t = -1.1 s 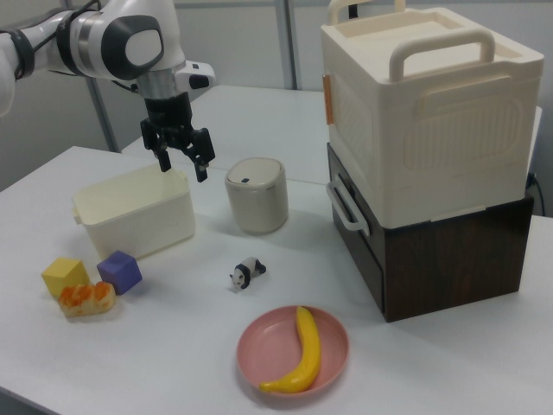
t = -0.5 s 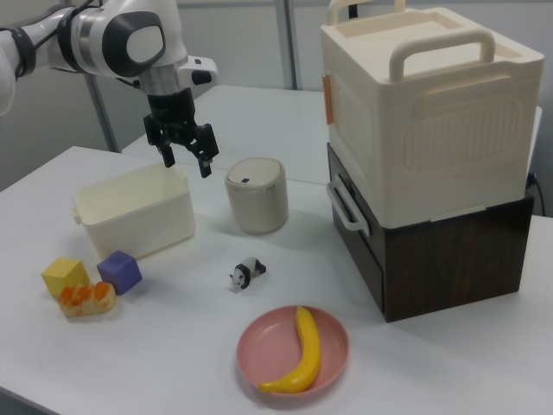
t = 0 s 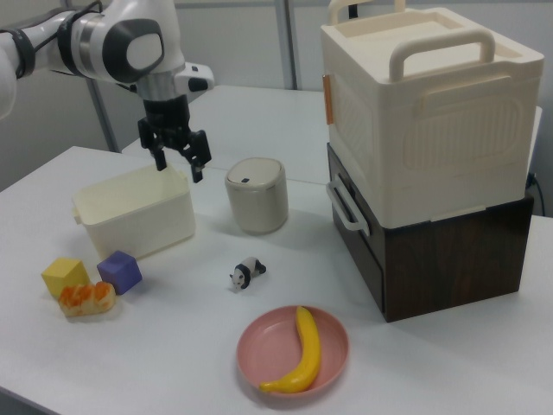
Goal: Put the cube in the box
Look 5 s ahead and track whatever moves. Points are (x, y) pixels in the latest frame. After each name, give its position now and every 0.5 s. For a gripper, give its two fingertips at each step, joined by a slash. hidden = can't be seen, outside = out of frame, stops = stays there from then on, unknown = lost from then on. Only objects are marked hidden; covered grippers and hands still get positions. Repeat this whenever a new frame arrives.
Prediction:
purple cube: (119, 272) (119, 272) (119, 272) (119, 272) (124, 261) (134, 238) (142, 216) (136, 204) (130, 192) hidden hidden
cream plastic box: (135, 214) (135, 214) (135, 214) (135, 214) (135, 214) (135, 214) (134, 213) (126, 211) (119, 209) stops
gripper: (197, 181)/(164, 171) (172, 202)/(136, 187) (148, 236)/(111, 222) (144, 259)/(108, 247) (133, 271)/(97, 261) (128, 276)/(104, 270) (155, 210)/(131, 204) (159, 185)/(138, 177) (142, 181)/(120, 172) (144, 179)/(112, 165) (173, 192)/(143, 182)

